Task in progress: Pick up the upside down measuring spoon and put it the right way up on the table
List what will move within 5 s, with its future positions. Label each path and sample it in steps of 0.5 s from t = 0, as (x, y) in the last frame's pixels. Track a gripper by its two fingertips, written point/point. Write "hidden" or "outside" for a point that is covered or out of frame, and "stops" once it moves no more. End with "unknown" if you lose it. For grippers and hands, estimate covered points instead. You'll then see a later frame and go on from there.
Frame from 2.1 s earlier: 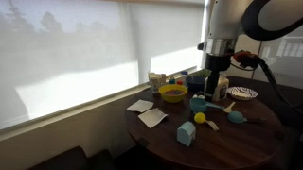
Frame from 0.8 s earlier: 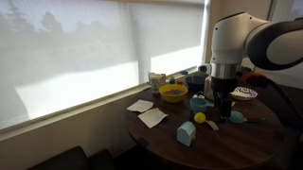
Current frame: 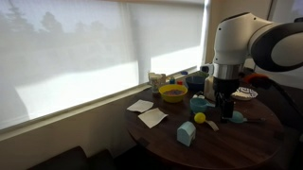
gripper: (218, 108)/(223, 122) (221, 105)/(226, 118) (239, 101)/(249, 111) (240, 101)/(251, 111) (246, 103)/(257, 112) (257, 106)/(270, 113) (261, 114)/(272, 121) (263, 116)/(271, 123) (264, 118)/(268, 122) (263, 119)/(267, 122) (263, 120)/(266, 122)

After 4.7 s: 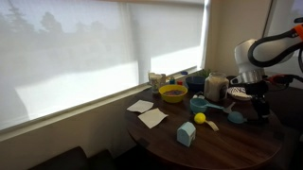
small teal measuring spoon: (242, 118) (242, 118) (242, 117) (243, 116) (245, 114) (245, 110) (244, 110) (246, 114) (248, 118) stops
gripper: (263, 120)/(266, 123) (263, 121)/(265, 122) (263, 121)/(265, 122) (264, 118)/(266, 120) (266, 116)/(268, 118) (263, 106)/(265, 110) (260, 104)/(264, 108) (263, 111)/(267, 114) (262, 112)/(274, 120) (265, 117)/(274, 122) (265, 116)/(276, 121)

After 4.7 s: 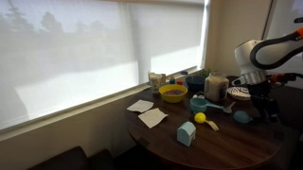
small teal measuring spoon: (248, 118) (248, 116) (248, 115) (248, 114) (248, 113) (246, 111) (242, 113) (245, 112) (243, 113) (241, 114) (239, 114)
gripper: (265, 117)/(274, 121) (266, 118)/(274, 121) (269, 120)/(271, 121) (269, 120)/(270, 121) (269, 117)/(269, 117) (266, 110)/(267, 111) (261, 112)/(262, 113) (264, 109)/(265, 110) (259, 107)/(260, 108) (254, 106)/(255, 107) (254, 106)/(255, 107)

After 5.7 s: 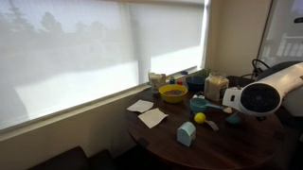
small teal measuring spoon: (238, 116) (242, 121) (240, 120) (235, 120) (226, 123) (216, 128) stops
gripper: (249, 106)/(250, 107) (248, 111)/(249, 112) (245, 108)/(246, 109) (242, 108)/(243, 109) (234, 109)/(235, 111) (220, 111)/(225, 119) (221, 105)/(231, 120) (222, 103)/(232, 120) (223, 97)/(233, 115) (220, 94)/(228, 113) (214, 94)/(221, 114)

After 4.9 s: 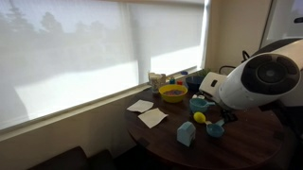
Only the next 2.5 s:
gripper: (214, 94)/(221, 114) (212, 98)/(219, 118) (213, 102)/(217, 123) (218, 100)/(219, 118) (220, 97)/(219, 114) (223, 92)/(221, 108)

